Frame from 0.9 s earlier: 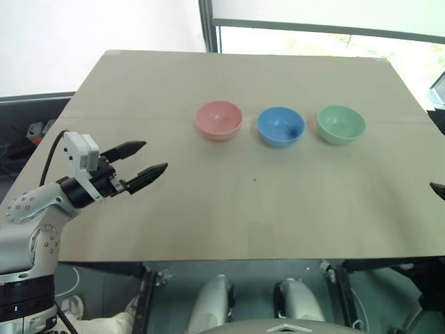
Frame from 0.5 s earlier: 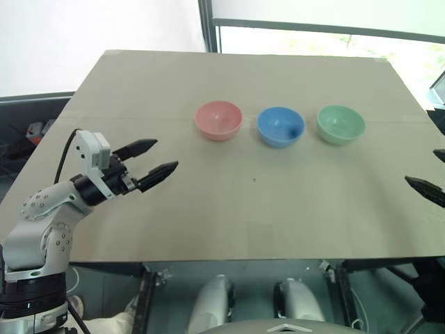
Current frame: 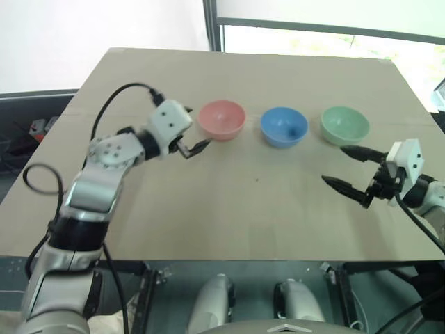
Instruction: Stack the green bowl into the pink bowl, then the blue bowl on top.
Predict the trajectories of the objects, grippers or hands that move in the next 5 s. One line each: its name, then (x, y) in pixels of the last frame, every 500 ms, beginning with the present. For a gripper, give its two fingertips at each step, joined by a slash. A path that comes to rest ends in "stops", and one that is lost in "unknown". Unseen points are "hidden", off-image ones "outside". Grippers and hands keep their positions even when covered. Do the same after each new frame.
pink bowl: (221, 120) (221, 120) (242, 137) (260, 165) (256, 171) (253, 169) (253, 169) (253, 169) (253, 169) (251, 168) (247, 168)
green bowl: (345, 125) (343, 124) (343, 124) (343, 124) (338, 123) (337, 122) (346, 119) (311, 127) (258, 156) (251, 166) (247, 166)
blue bowl: (284, 127) (282, 126) (285, 126) (286, 126) (281, 125) (280, 121) (280, 120) (280, 120) (280, 120) (277, 120) (271, 122)
left gripper: (193, 110)/(211, 140) (224, 121)/(228, 139) (235, 148)/(238, 160) (251, 176)/(246, 194) (236, 155)/(241, 186) (213, 149)/(229, 179) (207, 144)/(226, 174) (184, 156)/(200, 186) (156, 166)/(169, 197) (162, 163)/(176, 193) (163, 165)/(179, 194)
right gripper: (340, 148)/(321, 176) (346, 156)/(325, 184) (354, 154)/(331, 182) (357, 153)/(332, 182) (314, 134)/(299, 165) (318, 111)/(300, 137) (330, 120)/(318, 132) (302, 142)/(292, 149) (265, 153)/(256, 169) (295, 101)/(284, 127) (280, 124)/(276, 143)

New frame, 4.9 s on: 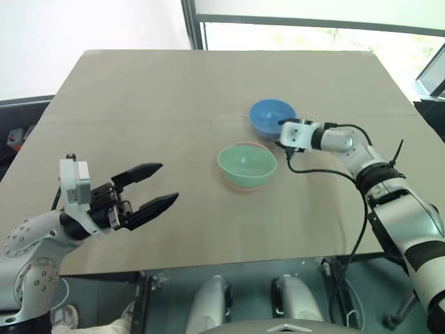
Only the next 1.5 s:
pink bowl: (246, 168) (249, 168) (251, 168) (260, 167)
green bowl: (247, 166) (249, 166) (252, 165) (260, 165)
blue bowl: (273, 119) (265, 134) (258, 149) (261, 158)
left gripper: (163, 165)/(179, 194) (165, 164)/(182, 192) (166, 163)/(186, 189) (167, 166)/(188, 191)
right gripper: (278, 122)/(275, 141) (286, 128)/(279, 150) (293, 134)/(284, 159) (327, 153)/(316, 177)

